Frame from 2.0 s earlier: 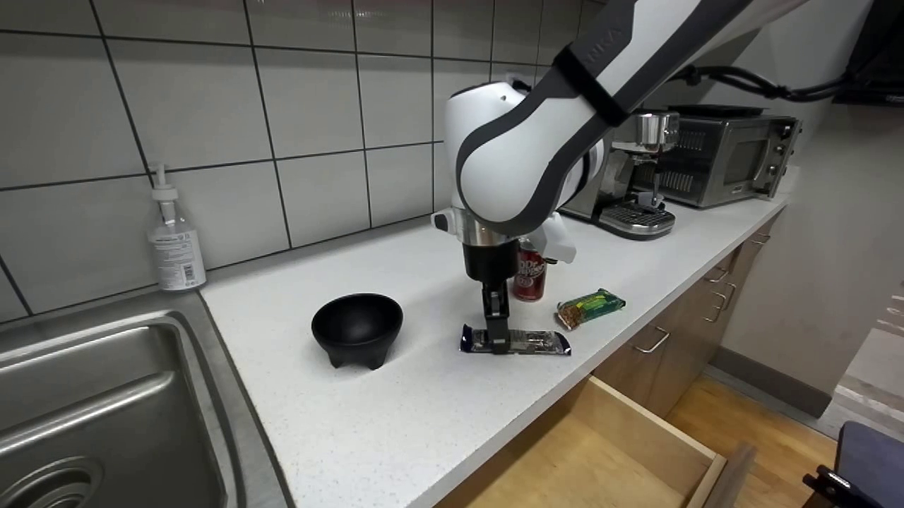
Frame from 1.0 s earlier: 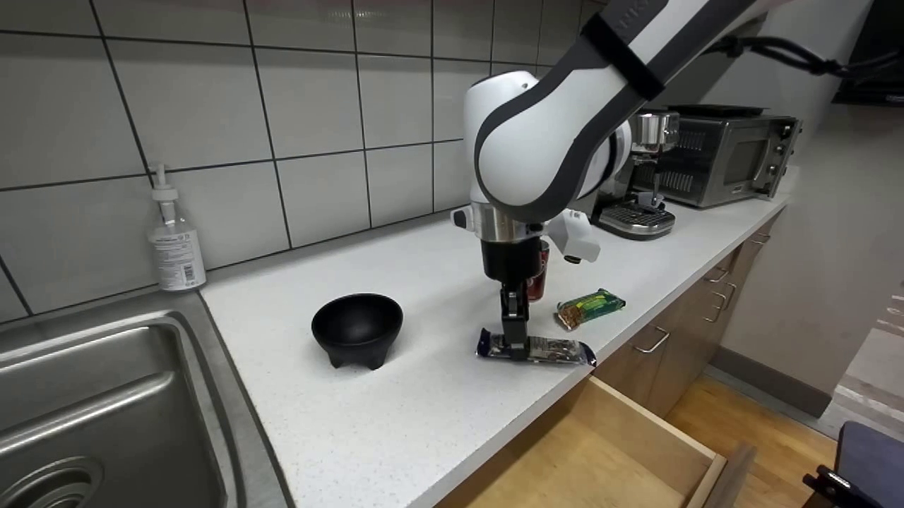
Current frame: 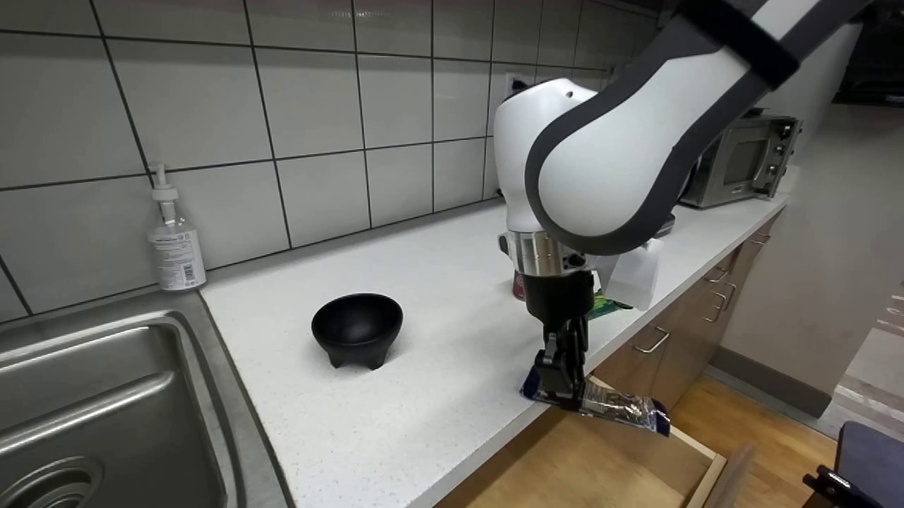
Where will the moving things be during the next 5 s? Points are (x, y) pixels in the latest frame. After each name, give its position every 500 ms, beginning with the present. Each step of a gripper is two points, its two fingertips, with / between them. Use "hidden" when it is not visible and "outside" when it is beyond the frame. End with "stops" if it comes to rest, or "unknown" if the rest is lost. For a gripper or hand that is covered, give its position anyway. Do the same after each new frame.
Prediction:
dark blue and silver snack bar: (596, 402) (612, 427) (628, 453) (613, 470) (577, 482) (568, 485) stops
gripper: (575, 390)/(570, 407) (600, 423)/(594, 442) (608, 438)/(599, 456) (604, 441)/(592, 458) (609, 426)/(584, 461) (605, 398)/(569, 442) (603, 359)/(570, 396) (613, 330)/(589, 362) (623, 310)/(600, 338) (635, 300)/(596, 320) (652, 304)/(598, 315)

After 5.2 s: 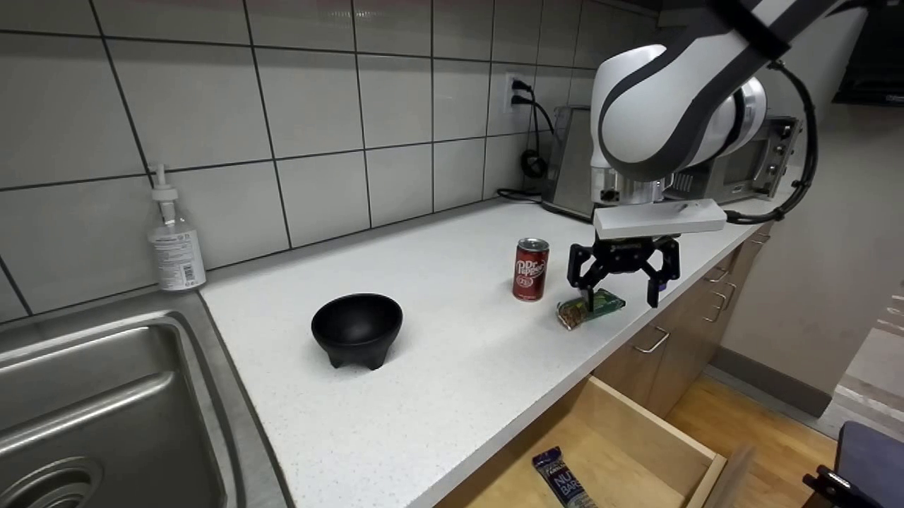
green granola bar: (589, 308) (589, 308) (589, 308) (589, 308) (589, 308) (590, 308) (590, 310) (590, 315) (594, 335) (603, 376) (624, 423)
gripper: (650, 305)/(593, 311) (633, 304)/(577, 304) (618, 303)/(564, 299) (614, 307)/(562, 301) (616, 309)/(565, 302) (618, 309)/(567, 302) (608, 313)/(579, 308) (606, 316)/(583, 312) (607, 330)/(581, 327) (607, 368)/(577, 368) (628, 413)/(597, 419)

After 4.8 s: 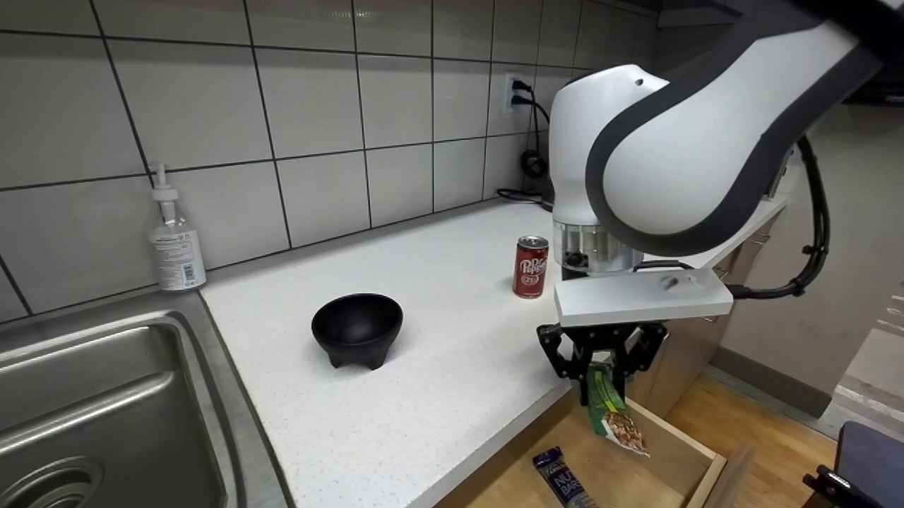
dark blue and silver snack bar: (568, 485) (568, 485) (565, 487) (565, 487) (565, 487) (565, 487) (565, 487) (565, 487) (565, 487) (558, 482) (538, 466)
green granola bar: (613, 411) (640, 441) (610, 487) (605, 494) (605, 494) (605, 494) (605, 494) (605, 494) (605, 494) (597, 489) (576, 476)
wooden drawer: (600, 463) (600, 463) (600, 463) (600, 463) (600, 463) (600, 463) (600, 463) (600, 463) (600, 463) (593, 461) (575, 459)
gripper: (615, 396)/(584, 400) (644, 425)/(613, 432) (664, 416)/(596, 431) (659, 402)/(588, 417) (666, 399)/(596, 419) (708, 418)/(647, 455) (760, 450)/(708, 501) (798, 485)/outside outside (753, 505)/outside (706, 483)/outside

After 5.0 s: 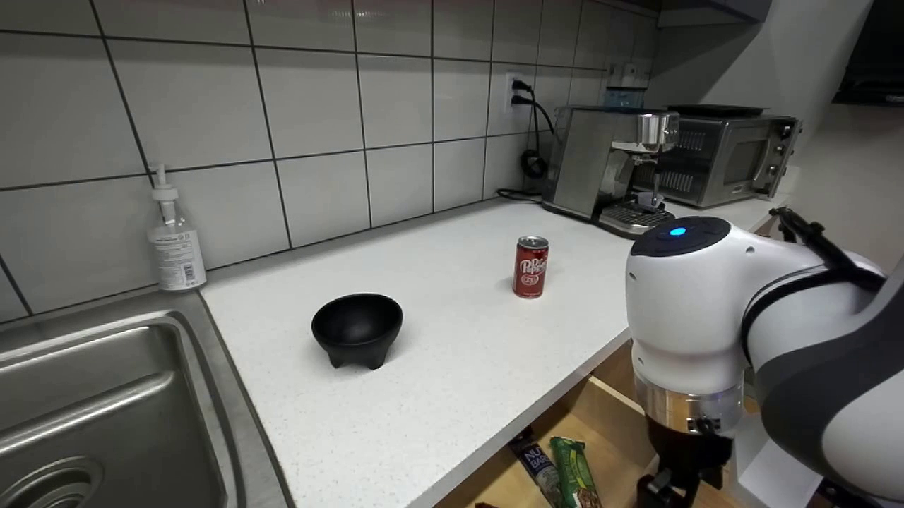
dark blue and silver snack bar: (538, 466) (530, 465) (522, 464) (515, 462) (509, 457) hidden hidden hidden hidden hidden hidden
green granola bar: (576, 476) (559, 463) (543, 451) (529, 441) (523, 436) hidden hidden hidden hidden hidden hidden
wooden drawer: (575, 459) (561, 458) (549, 456) (540, 456) (535, 456) (530, 456) (521, 457) (515, 457) stops
gripper: (706, 483)/outside (678, 463)/outside (650, 440)/(615, 486) (627, 425)/(593, 469) (621, 421)/(587, 464) (613, 416)/(578, 455) (600, 406)/(563, 442) (587, 396)/(550, 429) (588, 398)/(550, 431) (590, 392)/(552, 424) (603, 368)/(562, 396)

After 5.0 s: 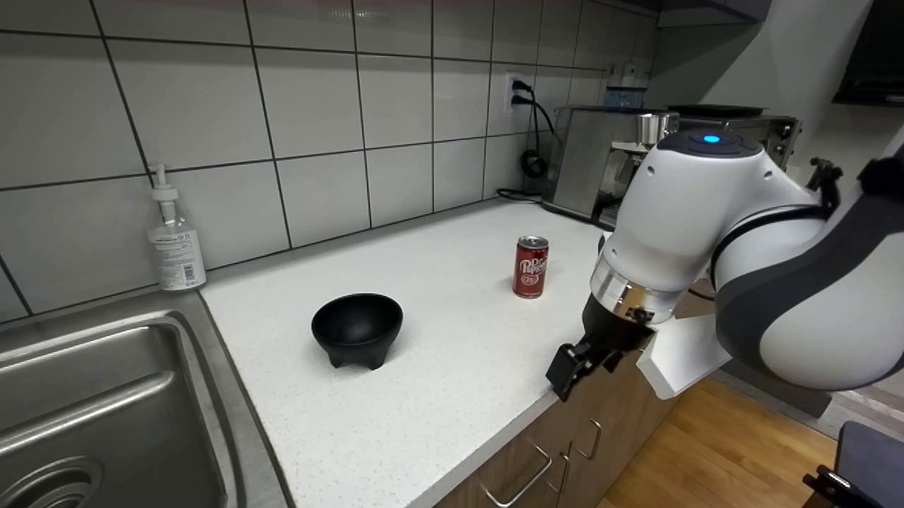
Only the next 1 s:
gripper: (603, 368)/(562, 396) (587, 314)/(541, 334) (572, 268)/(524, 280)

